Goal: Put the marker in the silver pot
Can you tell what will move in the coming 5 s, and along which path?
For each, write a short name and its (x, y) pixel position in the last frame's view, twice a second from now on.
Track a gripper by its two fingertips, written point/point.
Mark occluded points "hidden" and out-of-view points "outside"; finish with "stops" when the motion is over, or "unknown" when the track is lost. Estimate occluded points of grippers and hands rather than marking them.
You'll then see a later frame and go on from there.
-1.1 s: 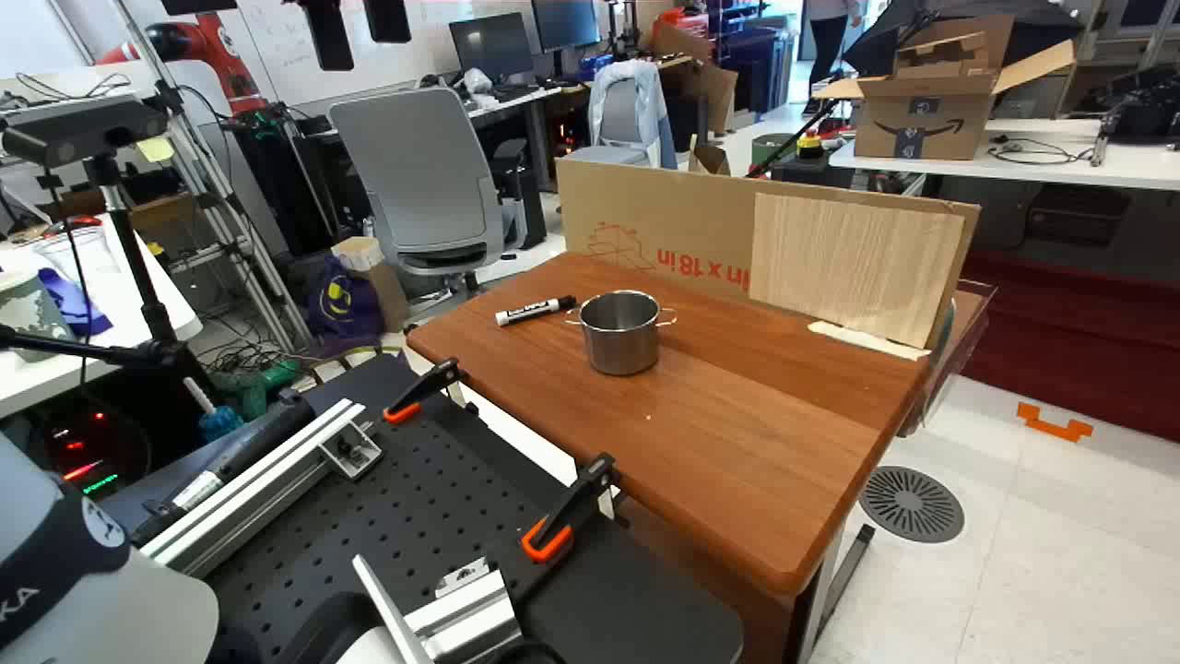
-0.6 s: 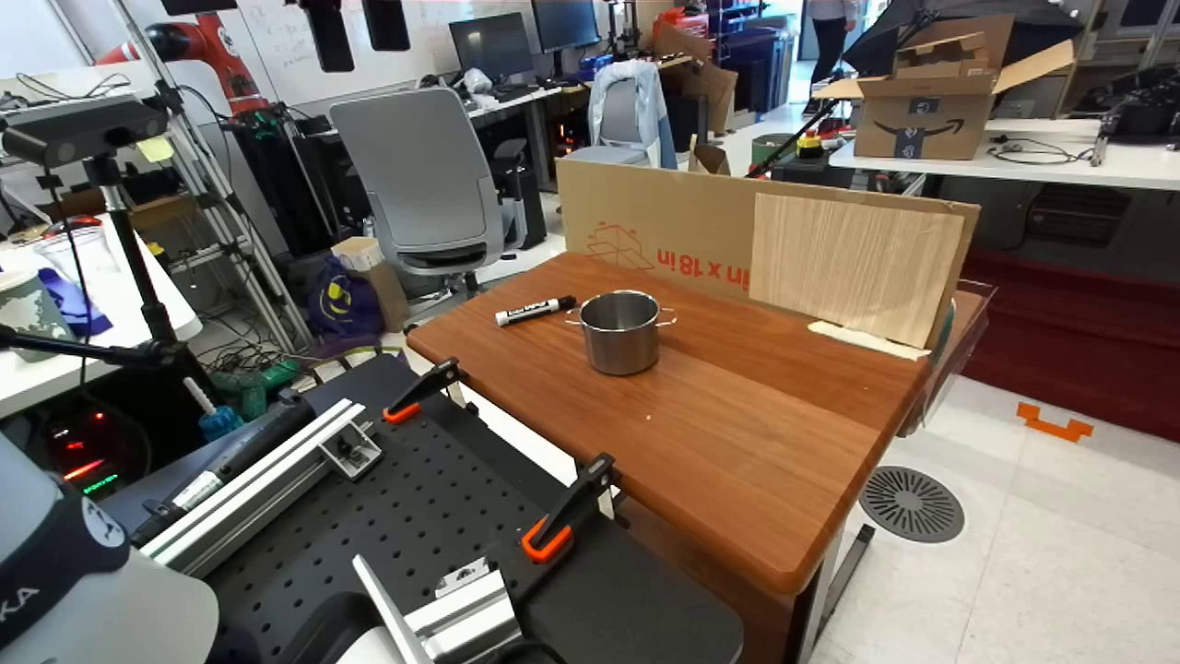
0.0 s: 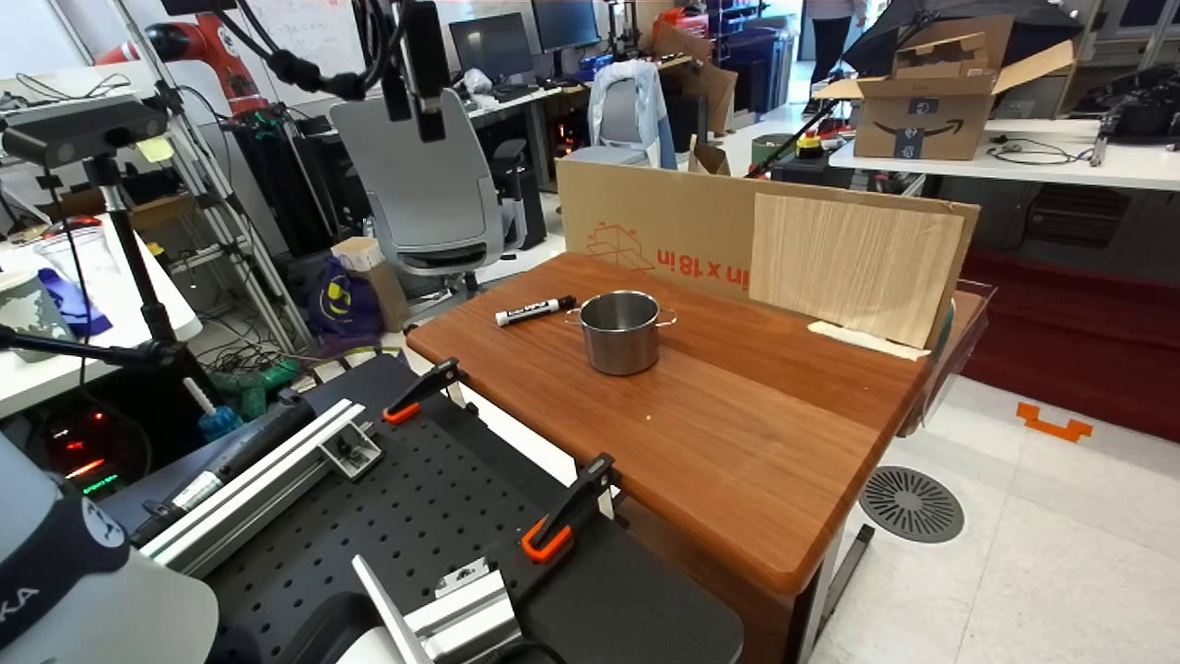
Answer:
black and white marker: (535, 310) (535, 310) (535, 310) (535, 310) (535, 310) (535, 310) (535, 307) (535, 304) (536, 295) (544, 250) (559, 226)
gripper: (433, 138)/(402, 120) (474, 206)/(455, 181) (517, 250)/(505, 226) (546, 273)/(535, 252) (560, 297)/(547, 280) (574, 307)/(558, 289) (577, 302)/(569, 293) (579, 299)/(576, 295) (578, 294)/(574, 290) (588, 243)/(584, 239) (610, 208)/(607, 205)

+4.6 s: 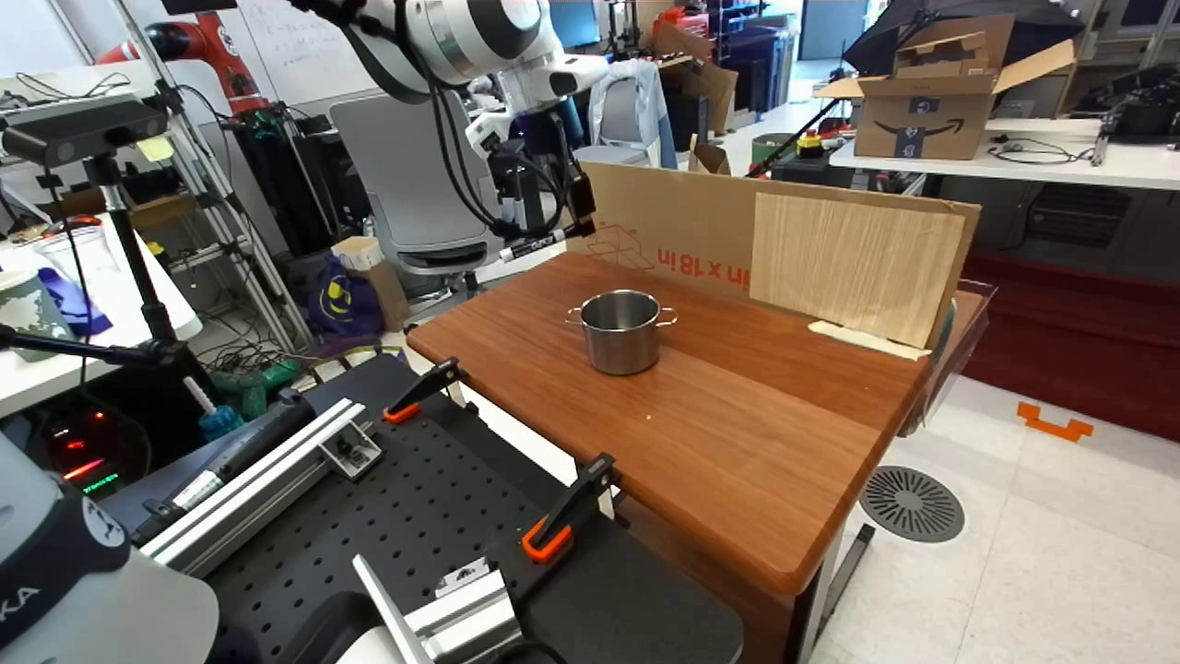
black and white marker: (546, 242) (562, 222) (581, 218) (605, 236) (618, 259) (627, 283) (632, 301) (631, 310) stops
gripper: (590, 234)/(587, 231) (613, 201)/(611, 198) (628, 185)/(628, 181) (653, 207)/(656, 202) (681, 225)/(684, 220) (684, 250)/(687, 245) (677, 280)/(680, 277) (673, 283)/(680, 275) (660, 275)/(673, 260) (642, 230)/(657, 216) (612, 171)/(629, 156)

